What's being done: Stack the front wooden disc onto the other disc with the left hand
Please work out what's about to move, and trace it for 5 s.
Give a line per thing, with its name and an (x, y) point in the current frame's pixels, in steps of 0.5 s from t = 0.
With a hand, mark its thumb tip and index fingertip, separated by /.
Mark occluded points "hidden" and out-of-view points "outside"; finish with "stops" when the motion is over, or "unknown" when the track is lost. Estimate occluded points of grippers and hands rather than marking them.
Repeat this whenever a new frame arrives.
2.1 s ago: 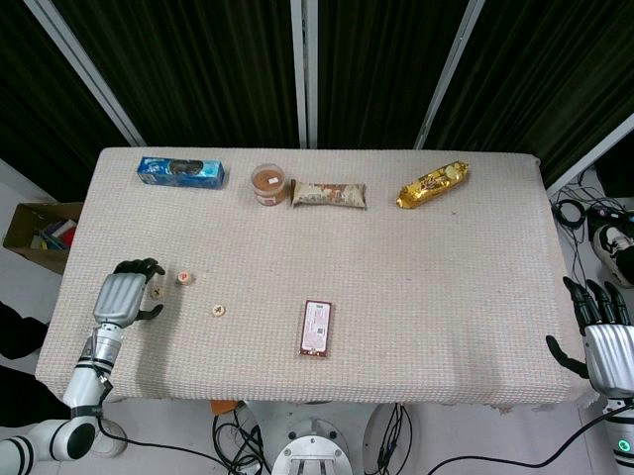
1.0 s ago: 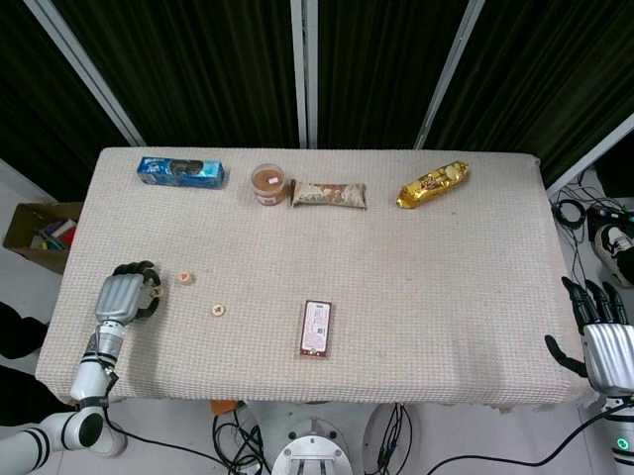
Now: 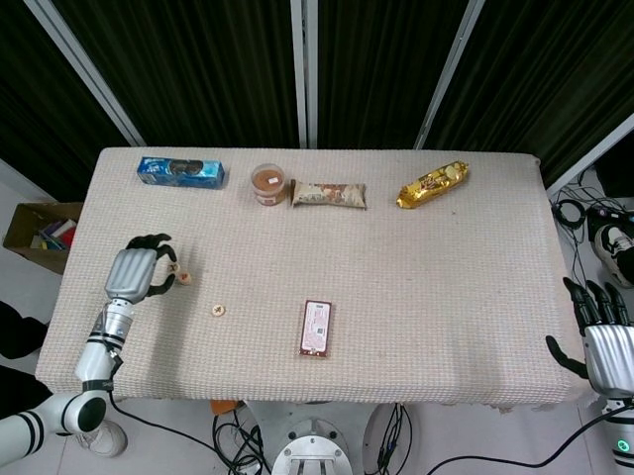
round wooden disc: (173, 267) (183, 273) (184, 275) (183, 275) (183, 275) (184, 275) (184, 274) (184, 275) (184, 275) (184, 275) hidden
left robot hand: (173, 275)/(175, 260) (182, 279)/(185, 265) (183, 282)/(185, 267) (182, 282)/(184, 268) (182, 282)/(185, 268) (183, 282)/(186, 268) (183, 281)/(187, 267) (182, 281)/(187, 266) (183, 282)/(187, 267) (189, 288)/(194, 273) (211, 311)/(217, 294)
right robot hand: (548, 336)/(565, 278) (551, 336)/(569, 278) (551, 336)/(570, 279) (552, 337)/(571, 279) (553, 337)/(572, 280) (554, 337)/(573, 280) (554, 337)/(574, 280) stops

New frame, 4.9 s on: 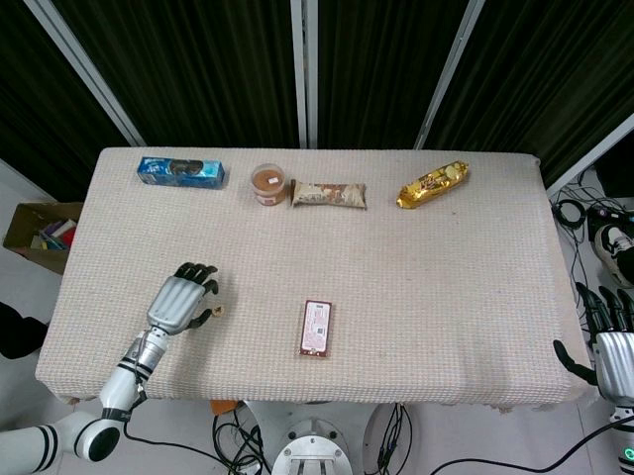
round wooden disc: (218, 310) (218, 310) (218, 310) (214, 295) (180, 271) stops
left robot hand: (210, 310)/(216, 293) (214, 317)/(219, 300) (214, 317)/(219, 302) (210, 302)/(216, 288) (178, 277)/(181, 264) (183, 279)/(186, 266) (182, 280)/(185, 267) (182, 280)/(185, 267) (180, 280)/(183, 266) (181, 282)/(185, 263) (134, 274)/(127, 238)

